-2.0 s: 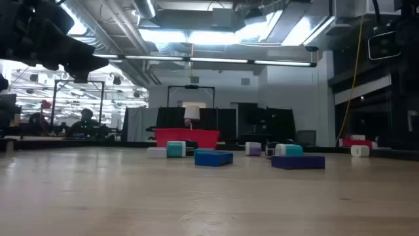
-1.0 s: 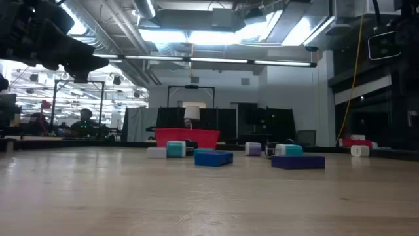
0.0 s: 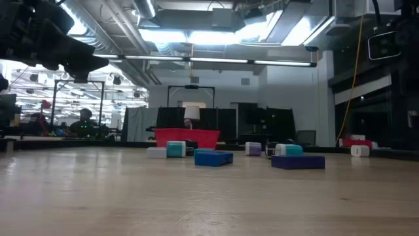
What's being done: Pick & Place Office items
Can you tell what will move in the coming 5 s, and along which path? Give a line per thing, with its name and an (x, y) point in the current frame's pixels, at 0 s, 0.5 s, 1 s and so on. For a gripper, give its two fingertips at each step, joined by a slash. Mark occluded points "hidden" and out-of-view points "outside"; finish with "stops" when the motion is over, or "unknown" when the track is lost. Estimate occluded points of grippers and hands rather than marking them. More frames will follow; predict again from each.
robot's left gripper: (107, 63)/(95, 52) (109, 63)/(97, 55) (113, 64)/(105, 57) (114, 55)/(107, 45) (114, 55)/(107, 45) (115, 53)/(108, 42) (117, 52)/(114, 42) (117, 50)/(114, 39) (115, 54)/(118, 50) (122, 83)/(124, 84) (138, 105)/(137, 112)
robot's right gripper: outside/(414, 38) outside/(414, 38) outside/(414, 38) outside/(414, 38) (338, 31)/(338, 72) (328, 48)/(322, 66) (322, 46)/(325, 65) (338, 64)/(359, 75) (334, 64)/(354, 72) (328, 54)/(345, 62) (328, 42)/(344, 52)

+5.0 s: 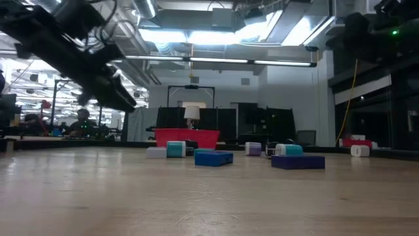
white box: (156, 153) (156, 153) (156, 153) (156, 153) (156, 153) (156, 153) (160, 152) (166, 152) (168, 152) (166, 152) (165, 143)
teal and white charger: (176, 149) (176, 149) (176, 149) (176, 149) (176, 149) (176, 149) (179, 149) (185, 149) (187, 149) stops
robot's left gripper: (138, 105)/(137, 112) (144, 93)/(149, 100) (158, 100)/(158, 105) (167, 124)/(160, 134) (160, 131)/(145, 142) (159, 145)/(139, 158) (170, 143)/(151, 156) (170, 155)/(151, 167) (164, 161)/(147, 169) (158, 164)/(145, 169) (163, 155)/(153, 157)
robot's right gripper: (328, 42)/(344, 52) (327, 36)/(341, 47) (325, 27)/(334, 42) (325, 24)/(332, 41) (324, 21)/(330, 39) (325, 17)/(329, 36) (325, 17)/(328, 36) (325, 16)/(328, 35) (327, 9)/(326, 31) stops

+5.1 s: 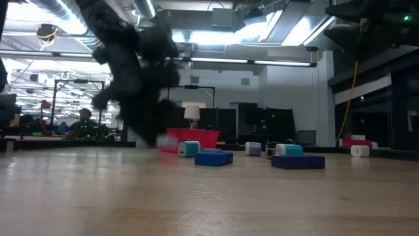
white box: (165, 141) (109, 76) (10, 64) (20, 9) hidden hidden hidden hidden hidden hidden hidden
robot's left gripper: (167, 143)/(157, 144) (119, 88)/(95, 74) (16, 83)/outside (34, 7)/outside outside outside outside outside outside outside outside

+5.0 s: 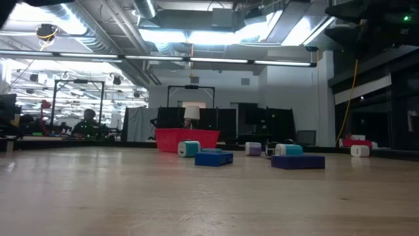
green plastic basket: hidden hidden hidden hidden hidden hidden hidden (31, 138) (50, 138) stops
robot's left gripper: outside outside outside outside outside outside outside (87, 149)/(87, 149) (86, 140)/(84, 140) (179, 35)/(185, 33) (203, 94)/(222, 98)

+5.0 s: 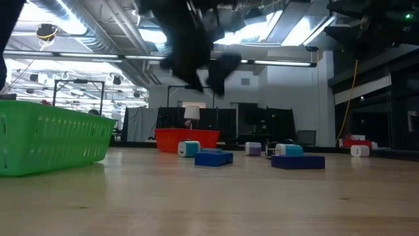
blue box: (213, 159) (213, 159) (213, 159) (214, 159) (214, 159) (227, 86) (137, 24) (50, 58) hidden hidden (8, 143)
robot's left gripper: (203, 94)/(222, 98) (204, 120)/(229, 123) (197, 127)/(230, 124) (200, 164)/(236, 166) (196, 173)/(226, 179) (229, 127)/(246, 130) (145, 27)/(156, 22) (28, 54)/(24, 55) (28, 116)/(24, 124) (32, 116)/(30, 129) (170, 29)/(189, 25)
robot's right gripper: (329, 4)/(326, 28) outside/(322, 23) outside/(325, 15) outside/(327, 8) outside/(325, 13) stops

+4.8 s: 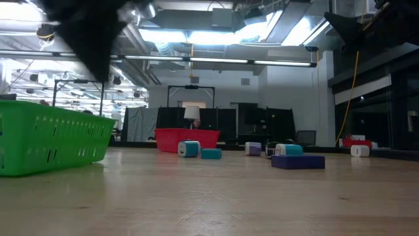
dark purple box: (298, 162) (298, 162) (298, 162) (298, 162) (298, 162) (298, 162) (296, 161) (296, 162) hidden (80, 18) (26, 90)
robot's left gripper: (99, 83)/(110, 88) (241, 11)/outside (279, 86)/(294, 83) (291, 123)/(310, 121) (293, 132)/(315, 134) (283, 135)/(307, 139) (289, 168)/(313, 174) (290, 172)/(307, 177) (269, 50)/(286, 47) (102, 14)/(116, 8) (7, 99)/(20, 104)

